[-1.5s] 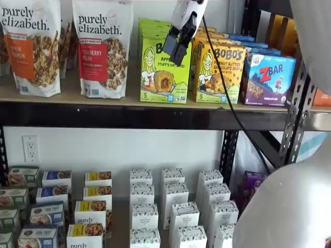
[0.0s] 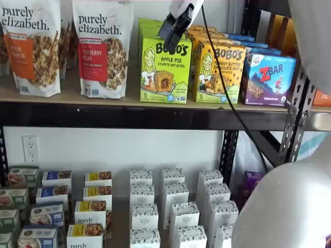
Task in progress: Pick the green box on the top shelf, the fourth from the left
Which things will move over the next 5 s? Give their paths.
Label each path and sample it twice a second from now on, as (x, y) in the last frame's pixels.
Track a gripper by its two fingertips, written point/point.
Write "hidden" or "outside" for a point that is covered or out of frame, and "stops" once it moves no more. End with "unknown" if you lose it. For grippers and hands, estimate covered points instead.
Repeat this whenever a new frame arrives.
robot gripper: (170, 51)/(162, 38) (170, 49)/(163, 35) (170, 47)/(164, 33) (169, 49)/(164, 35) (169, 50)/(164, 35) (171, 51)/(165, 37) (173, 54)/(167, 39) (174, 56)/(169, 40) (175, 60)/(170, 44) (176, 64)/(172, 47) (176, 64)/(172, 47)

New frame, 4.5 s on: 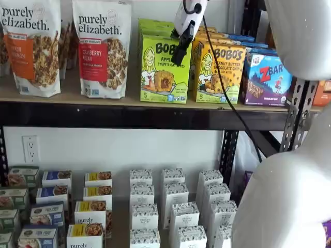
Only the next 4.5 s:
green Bobo's apple pie box: (165, 70) (165, 70) (165, 70) (165, 70) (165, 69) (165, 69) (166, 67) (168, 65) (171, 61) (176, 61)
robot gripper: (176, 64)/(172, 47) (176, 64)/(172, 47) (176, 64)/(172, 47) (174, 64)/(172, 51) (173, 64)/(172, 53) (173, 63)/(172, 53) (173, 61)/(173, 52) (175, 57)/(175, 48) (179, 54)/(178, 44) (184, 54)/(183, 44)

